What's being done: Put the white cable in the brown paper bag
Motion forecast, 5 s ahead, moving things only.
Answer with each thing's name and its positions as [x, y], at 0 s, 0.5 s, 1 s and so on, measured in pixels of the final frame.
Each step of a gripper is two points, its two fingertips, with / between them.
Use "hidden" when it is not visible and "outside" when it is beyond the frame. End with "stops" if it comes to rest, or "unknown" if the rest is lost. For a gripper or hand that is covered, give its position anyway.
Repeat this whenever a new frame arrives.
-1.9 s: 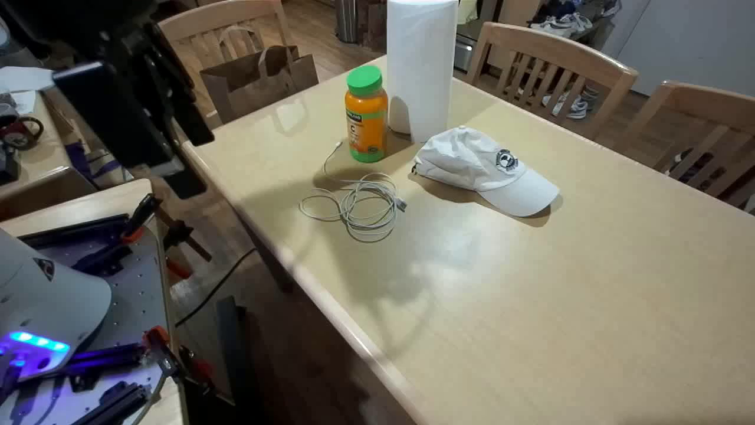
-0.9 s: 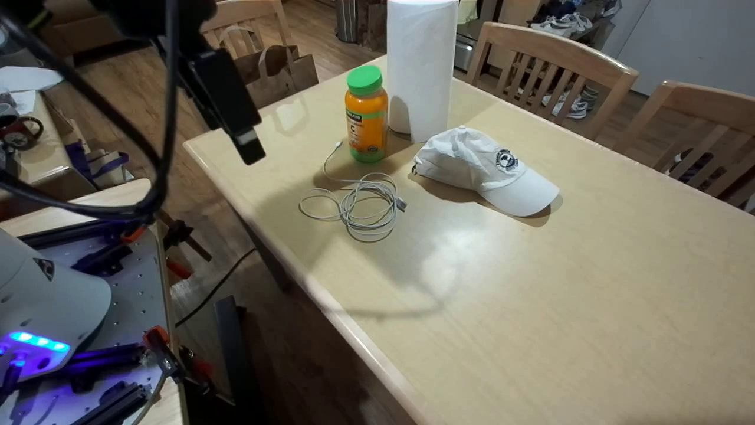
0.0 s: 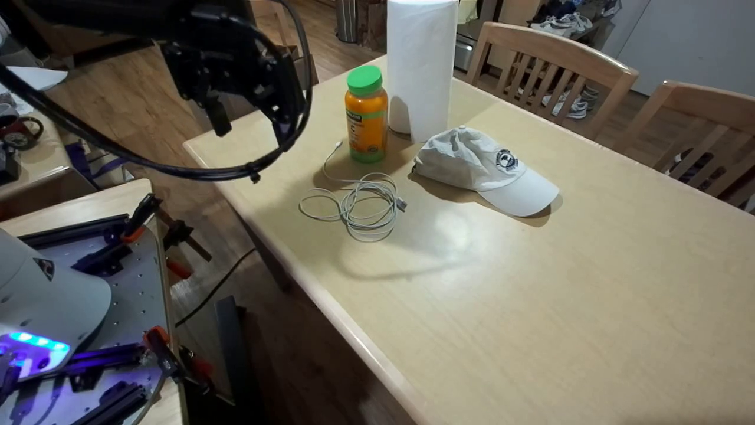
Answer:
gripper: [285, 149]/[228, 135] [311, 174]/[248, 166] [325, 164]/[262, 165] [330, 153]/[278, 164] [313, 168]/[266, 181] [334, 174]/[287, 188] [346, 191]/[301, 203] [354, 202]/[310, 214] [348, 205]/[306, 215] [345, 209]/[318, 216] [340, 206]/[334, 208]

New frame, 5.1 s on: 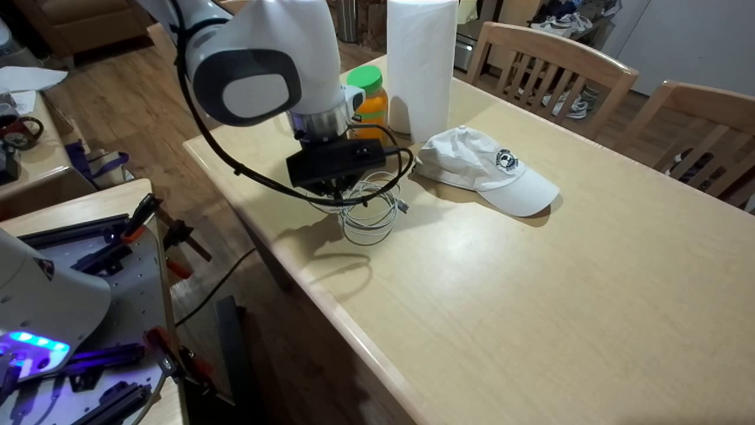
white cable: [360, 203] [360, 204] [360, 204] [361, 205] [361, 200] [360, 188] [359, 175] [347, 158] [322, 136] [296, 114] [299, 80]
gripper: [339, 203]/[338, 204] [351, 191]/[337, 195] [359, 187]/[324, 196] [362, 219]/[319, 225] [364, 224]/[338, 230] [355, 221]/[349, 222] [353, 180]/[350, 181] [341, 123]/[337, 124] [309, 85]/[305, 87] [287, 72]/[284, 74] [295, 46]/[293, 48]

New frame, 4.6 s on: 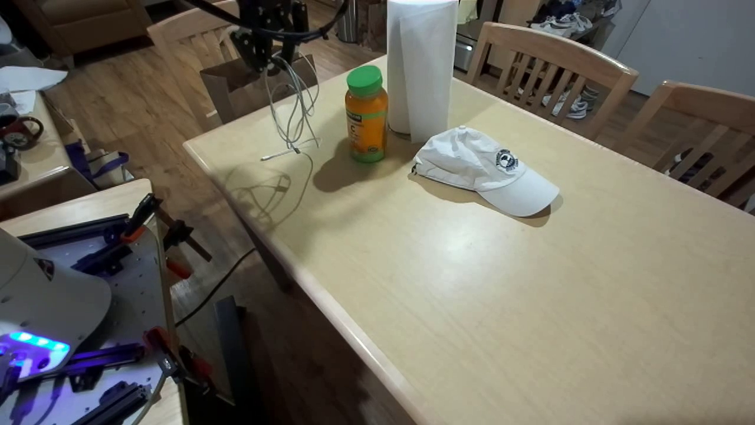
white cable: [291, 110] [301, 73] [310, 35] [306, 31] [306, 18] [313, 23] [308, 30] [294, 28] [294, 23] [282, 26] [291, 31]
gripper: [288, 73]/[284, 75] [295, 30]/[293, 33] outside outside outside outside outside outside outside outside outside

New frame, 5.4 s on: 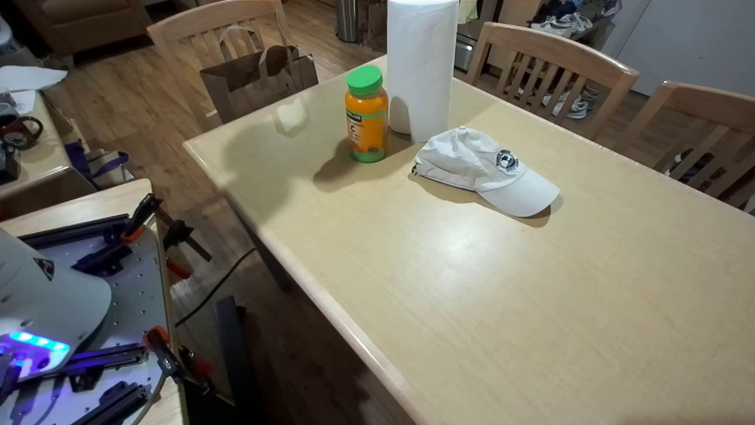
white cable: [285, 32] [268, 30] [270, 31] [271, 31] [271, 32] [271, 32] [269, 31] [264, 28] [260, 25] [255, 27] [251, 33]

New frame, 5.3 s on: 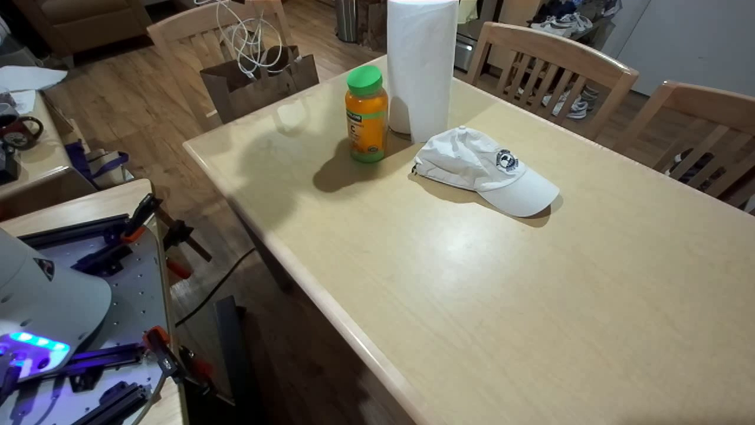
white cable: [249, 38] [242, 33] [235, 28] [232, 23] [256, 44] [268, 49] [269, 50] [267, 52] [259, 56] [248, 71] hidden
gripper: [238, 2]/[238, 4] [213, 5]/[213, 7] outside outside [240, 6]/[242, 7] [273, 24]/[275, 25] outside [260, 7]/[262, 7] [239, 26]/[241, 26] [234, 46]/[241, 46] [243, 37]/[260, 39]

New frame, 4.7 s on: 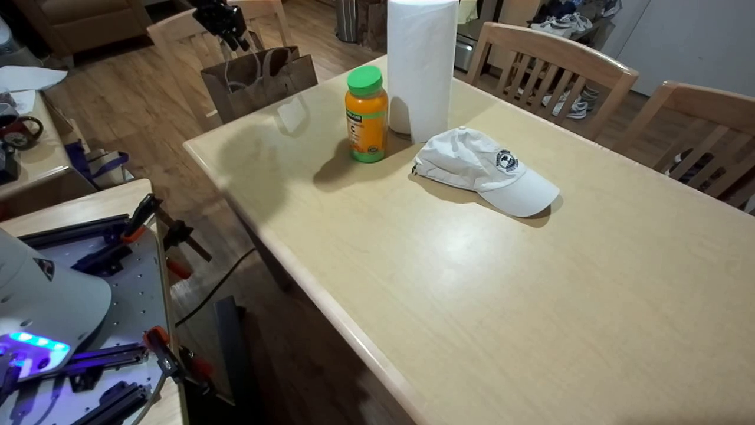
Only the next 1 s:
gripper: [237, 47]/[247, 48] [250, 24]/[268, 26] outside

